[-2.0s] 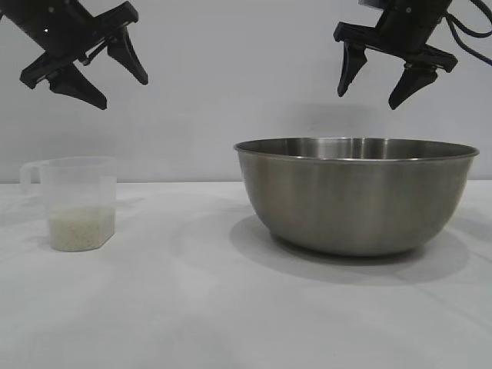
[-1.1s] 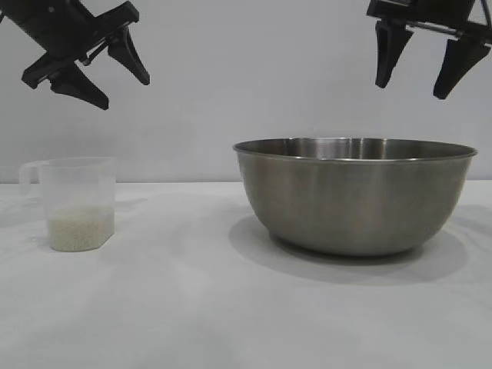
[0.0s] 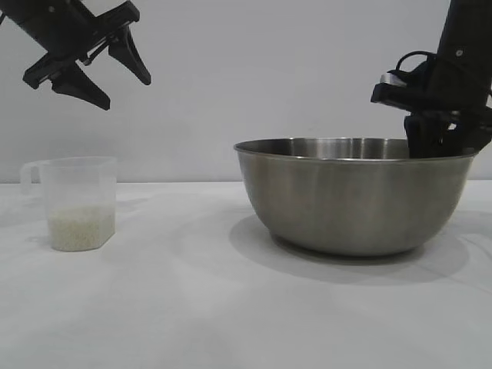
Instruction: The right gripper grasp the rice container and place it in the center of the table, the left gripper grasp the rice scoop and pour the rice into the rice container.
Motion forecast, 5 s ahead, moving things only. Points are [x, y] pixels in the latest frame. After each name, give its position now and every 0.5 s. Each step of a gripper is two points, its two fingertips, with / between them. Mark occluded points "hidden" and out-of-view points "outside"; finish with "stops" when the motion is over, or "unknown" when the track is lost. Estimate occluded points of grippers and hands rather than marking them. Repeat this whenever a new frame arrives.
large stainless steel bowl: [355, 194] [304, 193] [267, 199] stops
left gripper: [108, 107]/[149, 82] [108, 107]/[150, 82] [109, 108]/[151, 82] [110, 108]/[151, 82] [110, 108]/[151, 82] [110, 108]/[151, 82] [110, 108]/[151, 82] [111, 108]/[152, 82] [112, 106]/[153, 80] [101, 87]/[143, 61] [48, 39]/[99, 12]
right gripper: [425, 183]/[450, 187] [392, 179]/[406, 182] [360, 181]/[380, 185] [351, 118]/[414, 129] outside outside outside outside outside outside outside

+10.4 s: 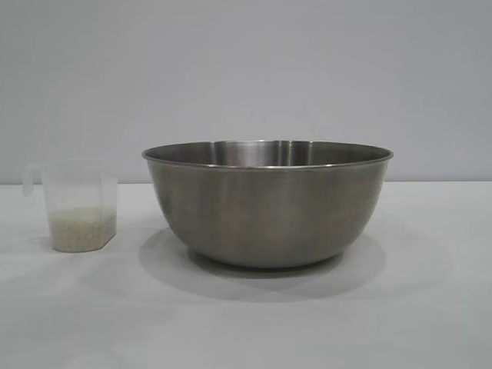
clear plastic measuring cup: [78, 203] [78, 203] [78, 203] [78, 203] [78, 203] [78, 203] [81, 204] [90, 204] [107, 199] [111, 181] [156, 75]
left gripper: outside outside outside outside outside [19, 181]/[41, 172] [34, 180]/[48, 175] [49, 177]/[57, 175] [74, 174]/[82, 173] [82, 154]/[89, 153] [128, 38]/[138, 37]

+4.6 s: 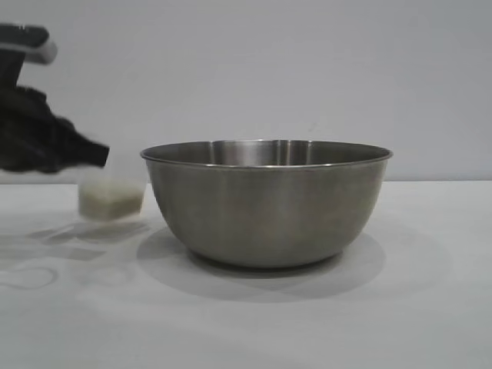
clear plastic measuring cup: [111, 177] [166, 72] [209, 62] [224, 56] [224, 61] [232, 62] [235, 64] [234, 61] [227, 55] [186, 56] [144, 73]
left gripper: [82, 149]/[90, 148] [142, 33]/[152, 32] [210, 14]/[220, 11] [242, 12]/[253, 10] [247, 20]/[264, 17] [252, 25]/[270, 22] [254, 28]/[273, 25] [252, 21]/[268, 18] [238, 12]/[251, 9] [180, 22]/[190, 21] [124, 46]/[133, 45]

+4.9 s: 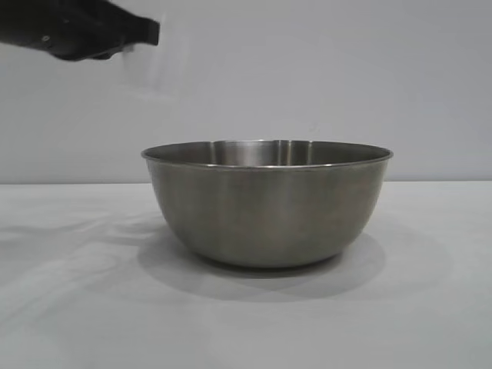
clear plastic measuring cup: [156, 57] [109, 124] [96, 177] [91, 200] stops
left gripper: [136, 30]/[145, 29] [91, 96]/[100, 95] [77, 150]/[86, 149] [58, 175]/[71, 174] [32, 188]/[59, 186] [3, 192]/[8, 187] outside [9, 218]/[17, 155] [6, 98]/[26, 86] outside outside

